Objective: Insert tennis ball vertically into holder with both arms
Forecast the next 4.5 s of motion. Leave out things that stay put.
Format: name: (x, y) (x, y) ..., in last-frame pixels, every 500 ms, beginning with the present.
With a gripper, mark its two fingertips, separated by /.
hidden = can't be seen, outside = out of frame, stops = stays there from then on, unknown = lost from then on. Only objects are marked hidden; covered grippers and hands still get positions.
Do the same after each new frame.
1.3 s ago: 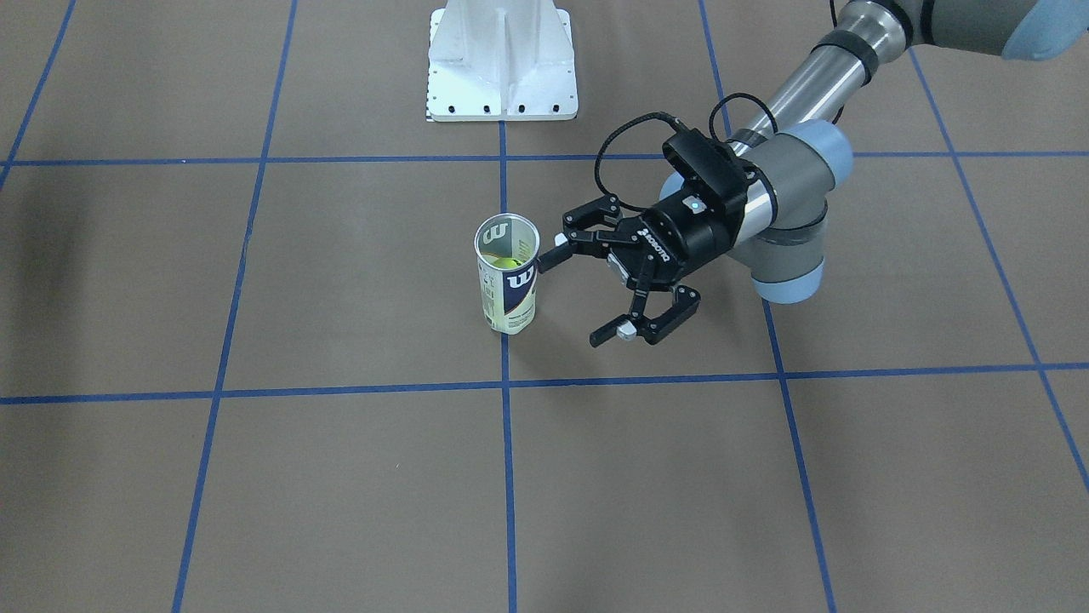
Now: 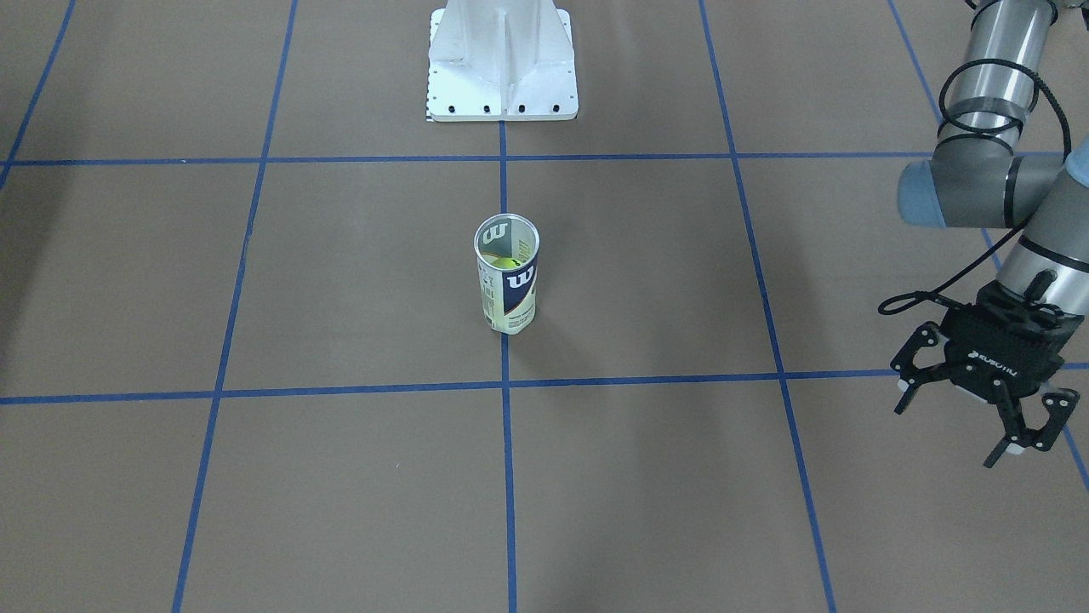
robot's left gripper: (983, 463)/(901, 414) (1062, 390)/(982, 350) outside outside outside outside outside outside outside outside

